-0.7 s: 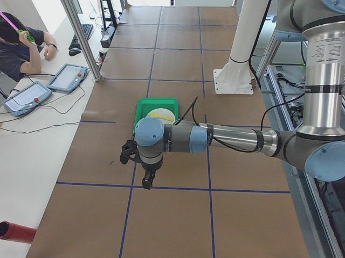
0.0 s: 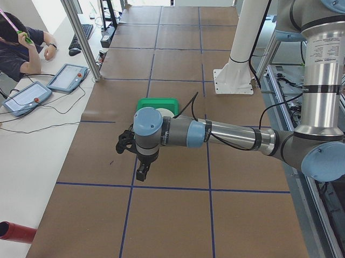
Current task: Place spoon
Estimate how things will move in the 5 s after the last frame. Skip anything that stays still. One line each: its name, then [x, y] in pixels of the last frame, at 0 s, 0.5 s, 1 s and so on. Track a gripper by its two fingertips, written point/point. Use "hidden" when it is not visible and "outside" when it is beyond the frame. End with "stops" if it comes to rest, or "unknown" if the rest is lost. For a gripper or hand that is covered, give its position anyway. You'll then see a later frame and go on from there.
yellow plastic spoon: hidden hidden [161, 117] [161, 117] [161, 117] [161, 117] [161, 117] [161, 117] [160, 117] [157, 114] [153, 108]
black robot gripper: [140, 181]/[142, 178] [144, 153]/[146, 150] [148, 125]/[149, 123] [151, 120]/[152, 117] [156, 120]/[157, 118] [160, 120]/[161, 118] [160, 120]/[161, 118] [160, 119]/[161, 118] [160, 119]/[160, 117] [157, 115]/[158, 114] [154, 110]/[155, 109]

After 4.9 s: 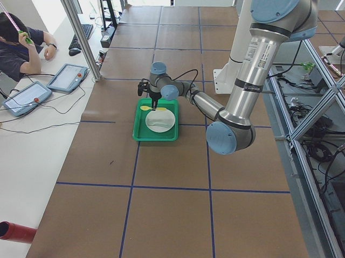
black robot gripper: [154, 110]/[154, 109] [156, 109]/[156, 108] [158, 109]/[158, 107] [156, 109]/[156, 107] [148, 111]/[149, 109] [145, 124]/[147, 122] [150, 152]/[151, 150] [155, 180]/[156, 177] [156, 191]/[157, 189] stops

